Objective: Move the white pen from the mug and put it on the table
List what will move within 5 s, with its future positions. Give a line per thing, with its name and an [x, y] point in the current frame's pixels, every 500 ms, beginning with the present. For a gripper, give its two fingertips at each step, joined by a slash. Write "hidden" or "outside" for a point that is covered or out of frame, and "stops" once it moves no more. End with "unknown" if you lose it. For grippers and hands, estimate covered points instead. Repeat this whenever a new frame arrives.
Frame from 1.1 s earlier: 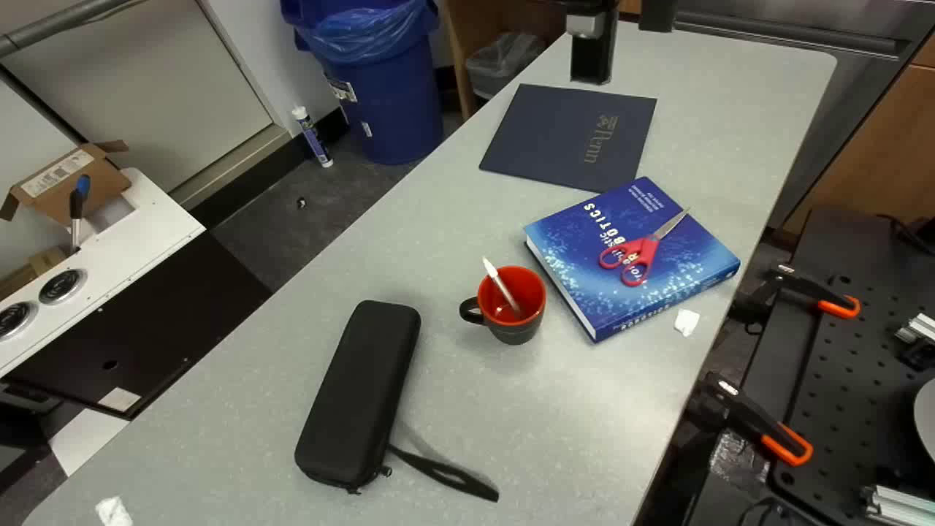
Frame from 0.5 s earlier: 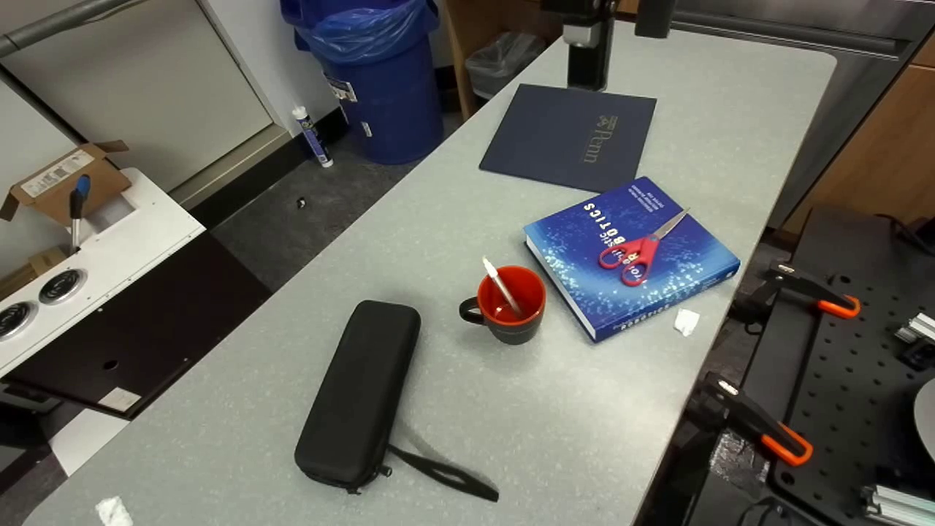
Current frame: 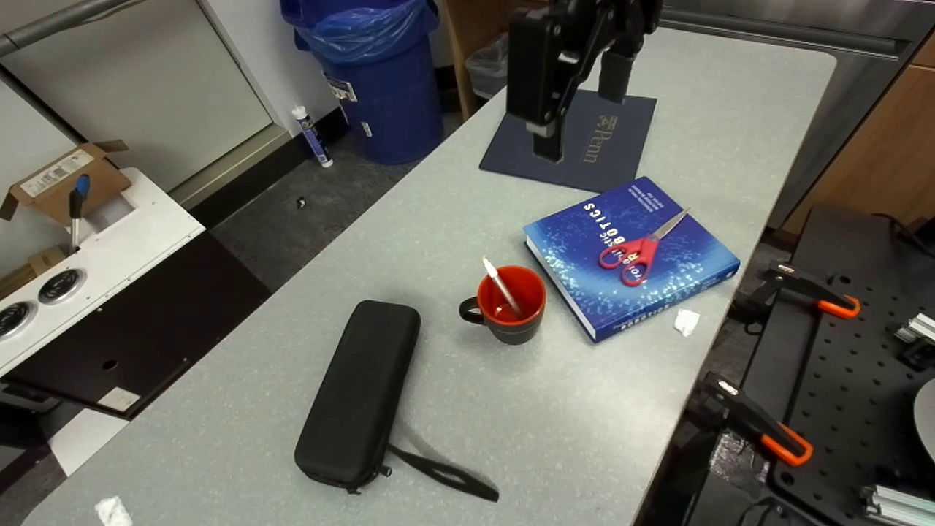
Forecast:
white pen: [505, 291] [505, 291] [505, 291] [505, 291] [505, 291] [505, 291] [505, 291] [505, 291] [498, 289] [487, 252] [503, 193]
gripper: [609, 95]/[550, 149] [606, 113]/[547, 166] [593, 126]/[537, 177] [557, 188]/[506, 229] [545, 198]/[494, 238] [519, 222]/[468, 261] [503, 240]/[459, 276] [487, 258]/[470, 271] [477, 265]/[476, 266] [465, 216]/[464, 217] [488, 158]/[487, 158]

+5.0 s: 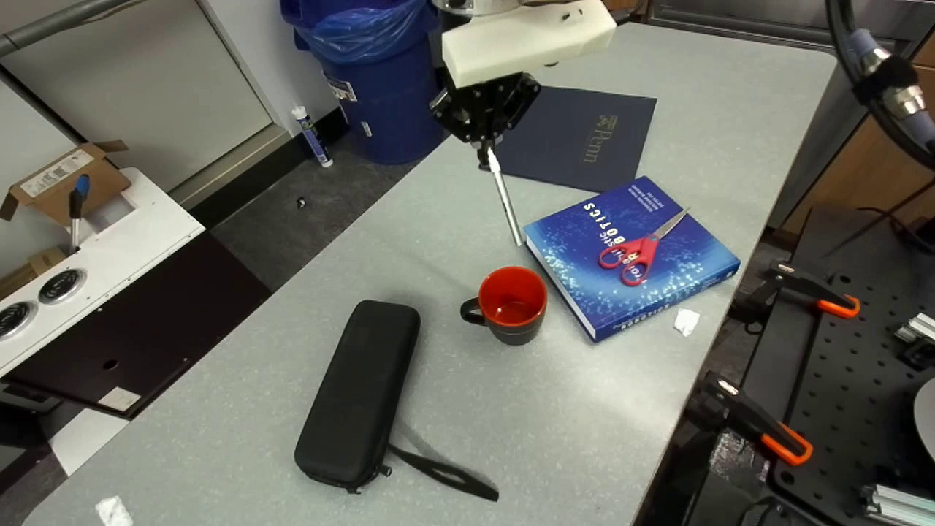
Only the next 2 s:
white pen: [503, 193] [498, 213] [494, 234] [506, 240] [519, 244]
gripper: [488, 158]/[487, 158] [489, 187]/[488, 187] [484, 211]/[484, 211] [499, 191]/[473, 199] [501, 155]/[450, 168]

